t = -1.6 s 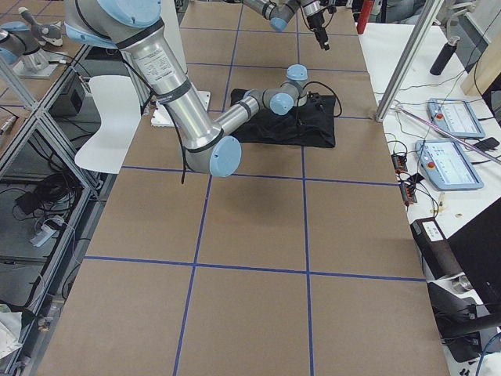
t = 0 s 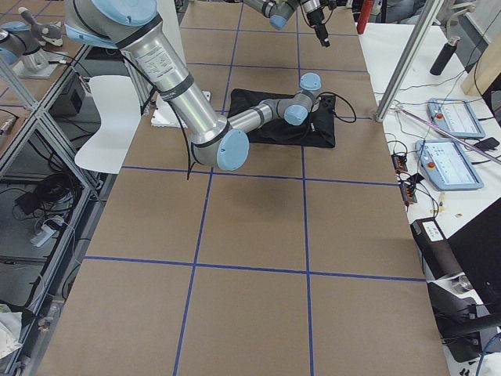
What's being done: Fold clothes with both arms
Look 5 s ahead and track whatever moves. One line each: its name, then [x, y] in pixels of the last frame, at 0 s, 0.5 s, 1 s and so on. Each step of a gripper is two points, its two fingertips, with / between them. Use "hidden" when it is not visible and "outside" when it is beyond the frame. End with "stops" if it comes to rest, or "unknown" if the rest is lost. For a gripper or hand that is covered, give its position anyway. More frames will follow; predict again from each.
robot's left gripper: [324, 46]/[327, 47] [325, 45]/[328, 46] [325, 45]/[328, 46] [324, 46]/[328, 47] [324, 46]/[327, 47] [322, 47]/[326, 48] [317, 49]/[321, 50] stops
robot's right gripper: [308, 129]/[309, 134] [309, 132]/[309, 132] [310, 133]/[310, 133] [302, 141]/[302, 141] [304, 131]/[306, 139] [300, 104]/[297, 122] [271, 99]/[264, 115] [245, 102]/[240, 114] [237, 111]/[237, 121] [234, 119]/[238, 128] [233, 122]/[237, 131]

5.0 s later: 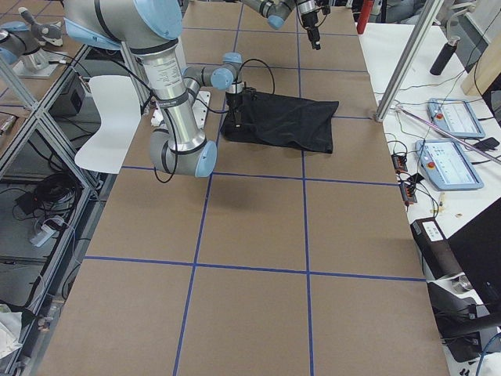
robot's left gripper: [314, 49]/[318, 50] [314, 49]/[318, 50] [314, 49]/[318, 50] [314, 49]/[318, 50] [309, 54]/[312, 55] [278, 75]/[279, 76] [253, 86]/[254, 88] [247, 87]/[248, 90] [242, 89]/[243, 92] [241, 91]/[241, 94] [240, 93]/[240, 94]
robot's right gripper: [233, 122]/[237, 131] [235, 126]/[238, 134] [233, 133]/[237, 142] [229, 141]/[232, 151] [234, 128]/[235, 140] [248, 112]/[249, 127] [251, 107]/[251, 123] stops

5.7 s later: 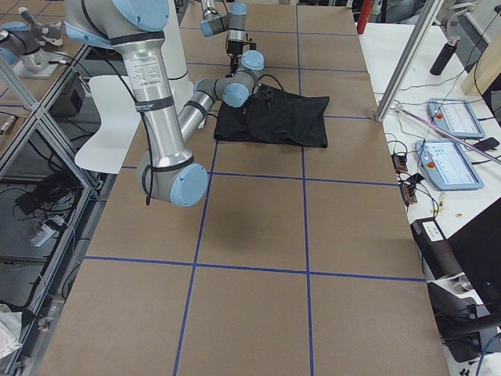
robot's right gripper: [244, 108]/[242, 124] [231, 113]/[227, 127] [226, 119]/[220, 133] [225, 124]/[220, 136] [225, 125]/[220, 136] [223, 130]/[222, 133] [226, 128]/[226, 128] [225, 122]/[225, 122] [224, 123]/[224, 124] [215, 125]/[215, 125] [209, 120]/[209, 121]

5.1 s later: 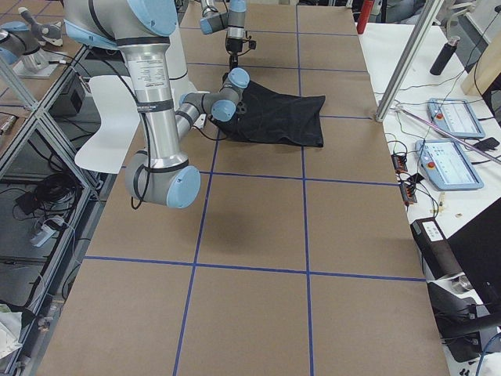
black T-shirt: [268, 114] [273, 113] [281, 113] [291, 114] [296, 116] [301, 117] [303, 117] [305, 118] stops
robot's left gripper: [232, 80]/[232, 80] [240, 72]/[240, 72] [266, 75]/[267, 75] [289, 71]/[289, 71] [301, 75]/[301, 75] [315, 80]/[316, 80] [322, 80]/[323, 80] [329, 84]/[329, 84] [333, 86]/[335, 85] [332, 80]/[344, 78] [330, 74]/[342, 73]
robot's right gripper: [211, 119]/[211, 120] [228, 118]/[228, 118] [254, 111]/[254, 111] [281, 106]/[281, 106] [304, 111]/[304, 111] [311, 111]/[311, 111] [317, 119]/[317, 120] [318, 122]/[318, 122] [323, 122]/[317, 127] [329, 112]/[317, 124] [319, 101]/[311, 115]

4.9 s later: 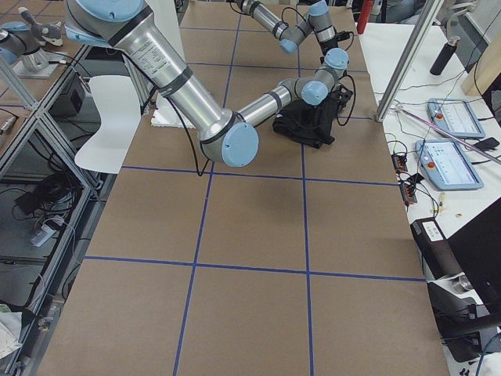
robot's left gripper: [331, 77]/[344, 75] [323, 67]/[334, 68] [316, 61]/[325, 62] [316, 59]/[325, 60] [316, 59]/[324, 60] [316, 58]/[325, 60] [316, 58]/[325, 59] [316, 58]/[325, 59] [316, 58]/[325, 59] [310, 45]/[316, 46] [304, 24]/[305, 28]
robot's right gripper: [323, 104]/[313, 117] [312, 97]/[310, 113] [308, 100]/[311, 115] [306, 106]/[308, 114] [313, 112]/[313, 112] [318, 117]/[318, 118] [326, 135]/[326, 135] [326, 144]/[326, 144] [333, 136]/[335, 143] [345, 125]/[349, 141] [339, 147]/[347, 163]

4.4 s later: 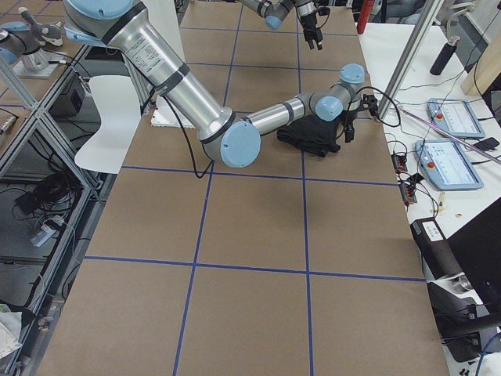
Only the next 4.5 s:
robot's left gripper: [312, 49]/[319, 50] [304, 27]/[306, 31] [303, 9]/[301, 17] outside/[297, 2] outside outside outside/[280, 1] stops
robot's right gripper: [344, 126]/[347, 141] [341, 140]/[348, 157] [329, 182]/[339, 202] [322, 207]/[328, 231] [312, 225]/[316, 251] [283, 238]/[284, 266] [266, 242]/[265, 270] [258, 241]/[255, 269] [259, 231]/[258, 259] [265, 232]/[263, 259]

